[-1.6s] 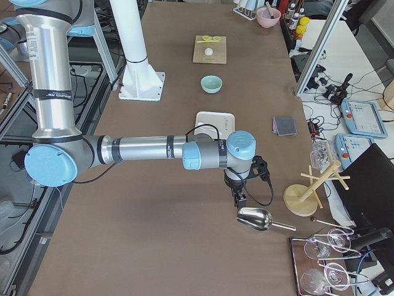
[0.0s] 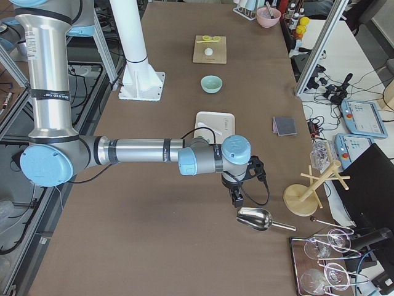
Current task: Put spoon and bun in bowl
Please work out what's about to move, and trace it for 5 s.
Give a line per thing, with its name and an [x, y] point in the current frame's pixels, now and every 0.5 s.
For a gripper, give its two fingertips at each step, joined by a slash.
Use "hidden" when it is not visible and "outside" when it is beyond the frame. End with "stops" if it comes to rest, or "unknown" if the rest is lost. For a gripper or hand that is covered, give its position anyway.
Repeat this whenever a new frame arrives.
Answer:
white spoon: [209, 128] [209, 128] [209, 128] [209, 128] [209, 128] [209, 128] [210, 123] [214, 109] [217, 89] [217, 81] [217, 76]
left gripper: [238, 207]/[238, 203] [232, 182]/[232, 178] [226, 157]/[226, 153] [220, 141]/[221, 138] [216, 137]/[217, 134] [212, 133]/[213, 131] [210, 126]/[212, 124] [214, 112]/[216, 110] [217, 91]/[219, 89] [217, 82]/[219, 81] [217, 78]/[219, 76]
right gripper: outside outside outside [229, 8]/[229, 6] [230, 10]/[230, 8] [230, 11]/[230, 9] [230, 18]/[230, 16] [228, 33]/[228, 30] [217, 46]/[217, 43] [212, 51]/[212, 47] [210, 52]/[210, 49]

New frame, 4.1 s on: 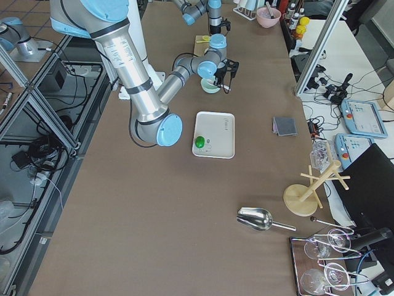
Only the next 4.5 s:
white spoon: [217, 85] [217, 80] [217, 76] [216, 77] hidden hidden hidden hidden hidden [215, 86]
left gripper: [217, 87]/[219, 85] [217, 81]/[219, 80] [217, 78]/[219, 76] [217, 79]/[218, 76] [217, 85]/[218, 82] [218, 94]/[219, 92] [218, 103]/[219, 101] [222, 115]/[223, 113] [228, 136]/[229, 133] [232, 163]/[232, 160]
right gripper: [215, 49]/[215, 46] [212, 51]/[212, 48] [210, 51]/[210, 48] [213, 47]/[213, 44] [215, 48]/[215, 46] [216, 53]/[216, 51] [218, 58]/[218, 56] [226, 49]/[226, 46] [234, 35]/[234, 33] outside

